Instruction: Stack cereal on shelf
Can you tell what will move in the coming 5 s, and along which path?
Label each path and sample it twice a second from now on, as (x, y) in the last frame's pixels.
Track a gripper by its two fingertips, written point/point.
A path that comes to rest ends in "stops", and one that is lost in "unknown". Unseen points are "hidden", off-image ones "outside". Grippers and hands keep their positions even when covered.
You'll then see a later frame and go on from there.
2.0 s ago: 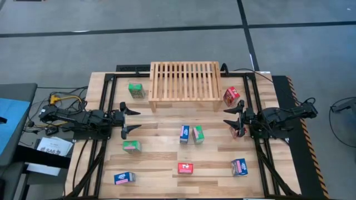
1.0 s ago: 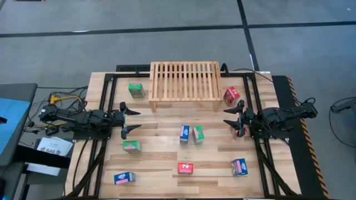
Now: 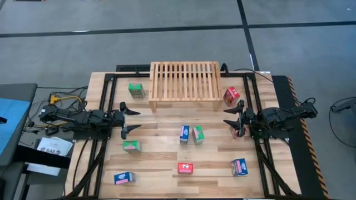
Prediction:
robot's right gripper: (223, 121)/(223, 111) (223, 121)/(223, 111) (223, 121)/(223, 111) (223, 121)/(223, 111) (223, 120)/(223, 110) (228, 109)/(228, 102) (228, 107)/(228, 100) (224, 106)/(227, 100) (226, 108)/(231, 105) (228, 107)/(234, 105) (230, 108)/(237, 108)

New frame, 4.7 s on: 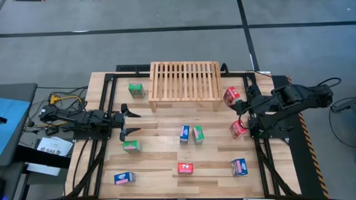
red cereal box: (238, 129) (238, 129) (238, 129) (238, 129) (238, 129) (238, 129) (238, 129) (237, 129) (237, 129) (236, 129) (232, 121)
robot's right gripper: (229, 107)/(236, 106) (229, 108)/(237, 109) (231, 118)/(240, 118) (236, 124)/(246, 122) (236, 125)/(246, 123) (236, 128)/(246, 126) (235, 127)/(245, 125) (237, 126)/(247, 124) (236, 128)/(246, 126) (238, 129)/(244, 127) (235, 124)/(241, 122)

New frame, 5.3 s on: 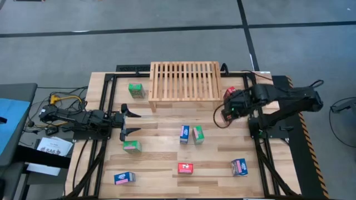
red cereal box: (229, 115) (222, 86) (218, 79) (214, 78) (211, 78) stops
robot's right gripper: (232, 115)/(238, 113) (228, 89)/(233, 86) (218, 69)/(221, 64) (215, 82)/(216, 76) (215, 81)/(216, 75) (215, 81)/(216, 76) (215, 81)/(216, 75) (214, 83)/(215, 77) (213, 83)/(214, 76) (214, 83)/(216, 73) (215, 82)/(217, 70)

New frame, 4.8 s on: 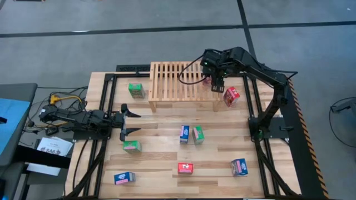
red cereal box: (210, 78) (210, 78) (210, 78) (211, 77) (211, 77) (212, 76) (212, 76) (211, 73) (212, 72) (213, 71) (213, 68)
robot's right gripper: (214, 82)/(217, 71) (215, 76)/(218, 65) (213, 79)/(218, 68) (211, 89)/(217, 79) (207, 93)/(214, 84) (207, 90)/(215, 82) (204, 90)/(211, 83) (201, 88)/(209, 81) (202, 89)/(209, 82) (204, 86)/(211, 79) (204, 84)/(211, 77)

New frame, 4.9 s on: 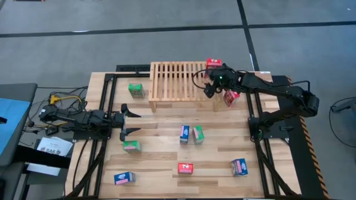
robot's right gripper: (204, 84)/(211, 77) (205, 83)/(211, 76) (202, 87)/(209, 79) (198, 99)/(205, 93) (197, 116)/(205, 112) (196, 128)/(205, 124) (195, 132)/(205, 128) (195, 132)/(205, 129) (194, 135)/(204, 131) (196, 136)/(205, 133) (198, 136)/(203, 134)

